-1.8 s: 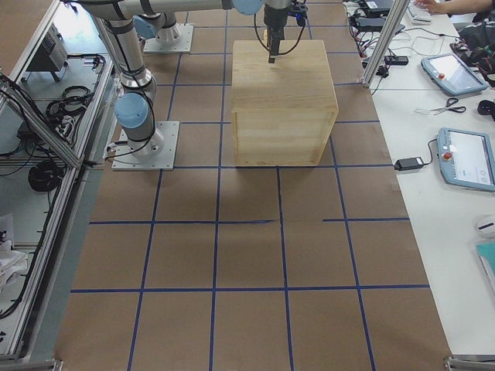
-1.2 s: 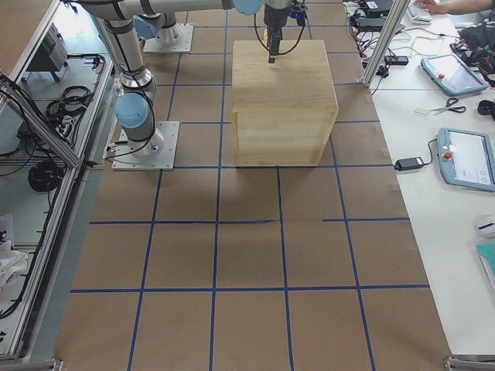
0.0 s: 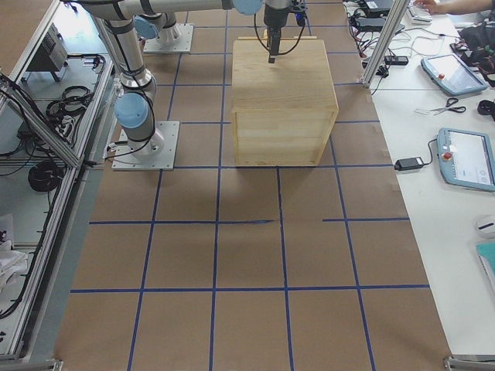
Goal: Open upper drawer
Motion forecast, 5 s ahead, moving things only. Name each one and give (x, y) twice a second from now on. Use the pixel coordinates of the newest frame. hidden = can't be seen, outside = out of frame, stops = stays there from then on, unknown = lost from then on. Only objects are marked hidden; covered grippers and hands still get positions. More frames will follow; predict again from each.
wooden drawer: (278, 58) (278, 52) (277, 46) (277, 41) stops

